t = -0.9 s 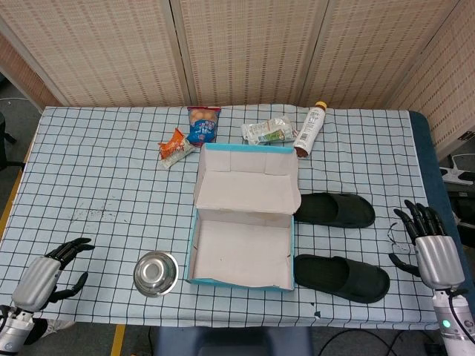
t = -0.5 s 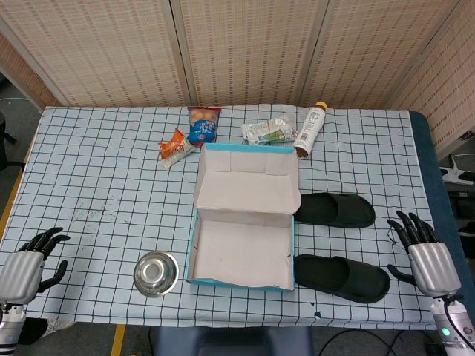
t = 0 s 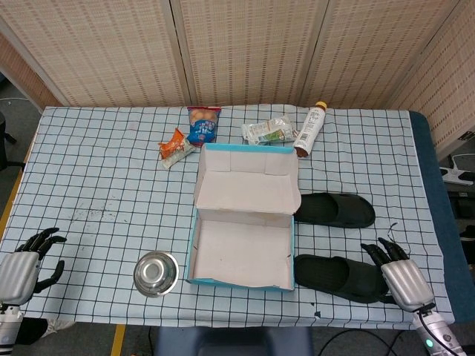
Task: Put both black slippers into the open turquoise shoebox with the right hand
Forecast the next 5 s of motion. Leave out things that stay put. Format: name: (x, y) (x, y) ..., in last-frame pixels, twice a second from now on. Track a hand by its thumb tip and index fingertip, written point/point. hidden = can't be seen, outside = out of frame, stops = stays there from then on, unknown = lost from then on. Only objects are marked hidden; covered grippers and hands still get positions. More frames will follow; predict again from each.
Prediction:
black slipper: (341, 278) (341, 278) (341, 277) (346, 271) (348, 259) (295, 251) (242, 258) (237, 260) (243, 266) (245, 262) (245, 262)
right robot hand: (376, 297)/(361, 245) (369, 303)/(352, 250) (367, 300)/(353, 255) (373, 295)/(362, 252) (374, 286)/(368, 241) (325, 274)/(315, 229) (266, 274)/(255, 236) (263, 276)/(250, 238) (269, 277)/(255, 245) (286, 274)/(266, 222) (347, 245)/(344, 196)

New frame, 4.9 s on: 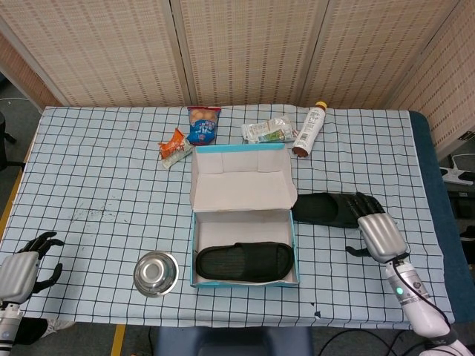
black slipper: (332, 210) (332, 210) (331, 209) (337, 212) (351, 216) (306, 221) (261, 229) (248, 236) (248, 234) (247, 233) (249, 237)
right robot hand: (346, 248)/(343, 198) (352, 233)/(348, 189) (346, 228)/(342, 193) (351, 231)/(348, 197) (365, 240)/(362, 204) (324, 245)/(317, 209) (280, 250)/(269, 217) (266, 256)/(253, 224) (267, 255)/(255, 224) (269, 252)/(257, 222) (281, 253)/(262, 219)

